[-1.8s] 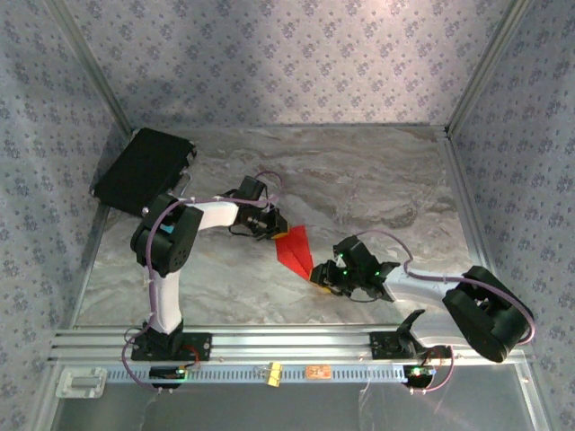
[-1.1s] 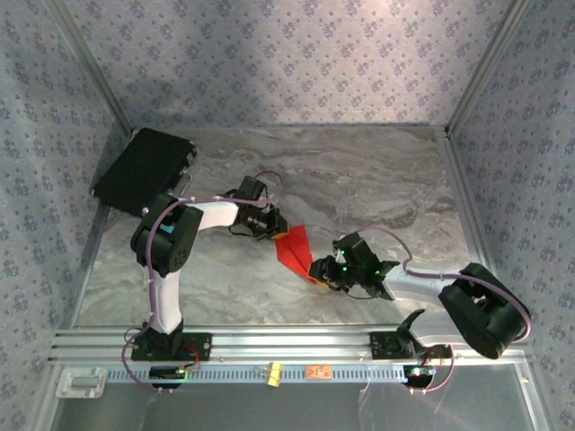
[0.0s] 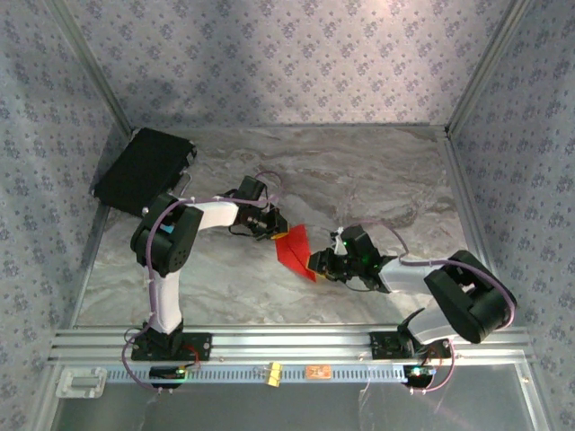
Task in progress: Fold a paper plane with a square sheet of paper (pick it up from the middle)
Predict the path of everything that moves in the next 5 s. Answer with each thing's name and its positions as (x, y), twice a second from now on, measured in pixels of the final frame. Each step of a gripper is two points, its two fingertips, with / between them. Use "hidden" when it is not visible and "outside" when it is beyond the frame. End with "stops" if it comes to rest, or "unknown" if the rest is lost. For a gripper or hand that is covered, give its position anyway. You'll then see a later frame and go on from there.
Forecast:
red folded paper: (295, 251) (293, 249) (297, 243) (321, 233) (346, 215) (338, 226) (314, 237) (296, 245) stops
robot's left gripper: (285, 234)/(287, 233) (283, 234)/(289, 230) (277, 217)/(290, 211) (283, 224)/(298, 217) (265, 219)/(287, 212) (232, 222)/(258, 210) (229, 225)/(254, 212) (236, 225)/(259, 212) (245, 227)/(267, 216) (256, 231)/(271, 223) (266, 230)/(274, 226)
robot's right gripper: (306, 265)/(311, 268) (307, 265)/(308, 266) (311, 261)/(311, 261) (330, 252)/(330, 252) (350, 241)/(350, 241) (344, 245)/(344, 245) (309, 262)/(312, 261) (307, 251)/(314, 250) (293, 259)/(295, 260) (289, 260)/(292, 261) (288, 247)/(292, 250)

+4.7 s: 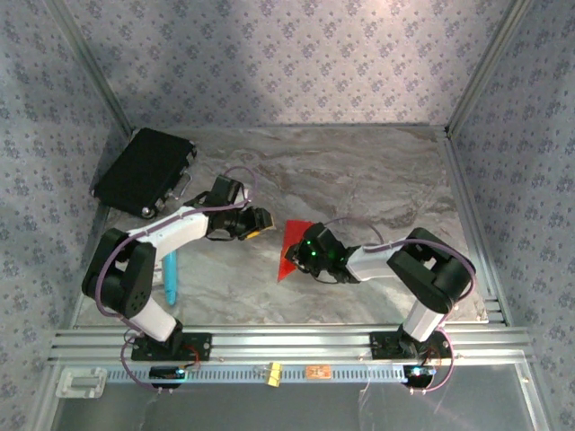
robot's left gripper: (260, 231)/(271, 225) (275, 231)/(281, 228) (294, 230)/(297, 228) (292, 242)/(295, 241) (298, 246)/(300, 245) stops
robot's right gripper: (287, 256)/(290, 259) (299, 244)/(303, 247) (317, 249)/(323, 253) (320, 251)/(327, 257) (320, 250)/(328, 257) (317, 255)/(324, 262) (315, 254)/(321, 260) (314, 247)/(320, 253) (314, 248)/(320, 254) (312, 249)/(317, 254) (310, 248)/(314, 252)

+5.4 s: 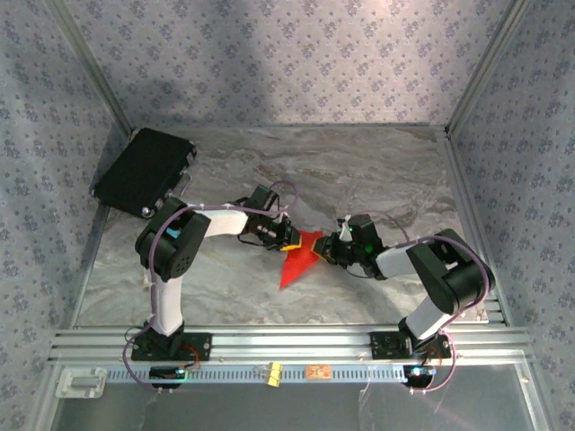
red folded paper: (301, 253) (311, 248) (320, 244) (320, 244) (321, 244) (321, 244) (321, 244) (322, 244) (322, 244) (318, 239) (321, 239)
robot's left gripper: (297, 247)/(301, 246) (293, 233)/(304, 229) (305, 254)/(317, 260) (300, 260)/(310, 271) (300, 263)/(307, 271) (302, 263)/(306, 268) (302, 263)/(305, 267) (302, 264)/(304, 266) (303, 265)/(303, 265) (305, 262)/(305, 262) (310, 263)/(310, 263)
robot's right gripper: (312, 248)/(313, 250) (321, 242)/(321, 242) (330, 244)/(330, 244) (330, 243)/(330, 244) (330, 243)/(330, 244) (329, 242)/(330, 243) (329, 242)/(330, 243) (329, 242)/(330, 243) (329, 242)/(331, 244) (340, 237)/(345, 243) (343, 243)/(348, 249)

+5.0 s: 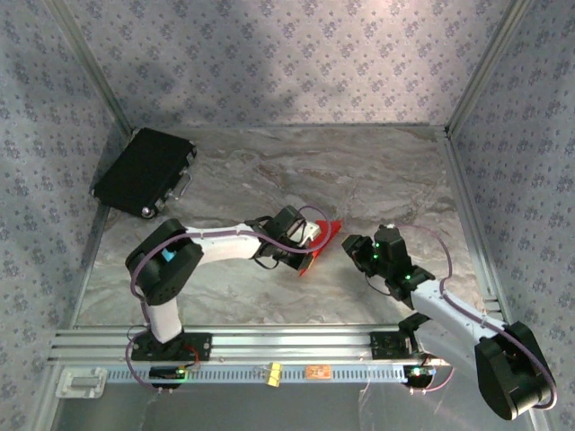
robot's right gripper: (343, 243)/(348, 249) (343, 244)/(348, 251) (340, 246)/(344, 253) (330, 234)/(339, 244) (329, 235)/(339, 246) (330, 235)/(341, 247) (326, 243)/(328, 246) (325, 241)/(325, 241) stops

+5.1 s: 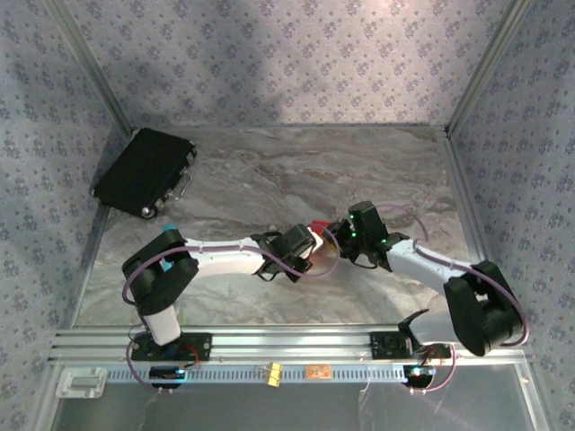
robot's right gripper: (323, 235)/(329, 243) (338, 236)/(347, 247) (337, 239)/(346, 250) (335, 242)/(343, 251) (334, 245)/(343, 253) (328, 243)/(335, 248) (314, 243)/(317, 245) (312, 242)/(314, 243) (308, 242)/(310, 244) (304, 247)/(306, 248) (305, 241)/(307, 242)

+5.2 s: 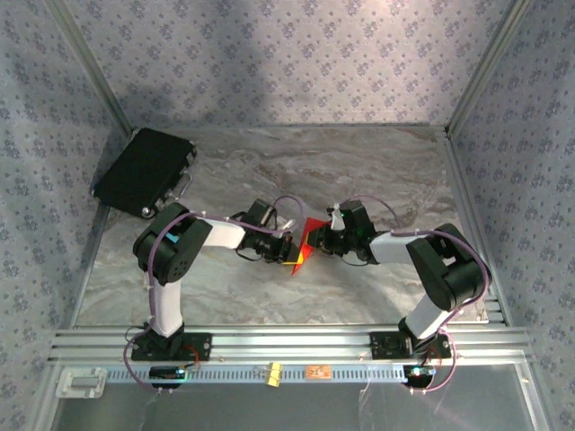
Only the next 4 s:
robot's left gripper: (301, 261)/(301, 261) (300, 261)/(300, 261) (300, 261)/(300, 261) (300, 261)/(300, 261) (300, 261)/(300, 261) (298, 264)/(298, 264) (296, 266)/(297, 266) (292, 269)/(293, 269) (290, 271)/(291, 271)

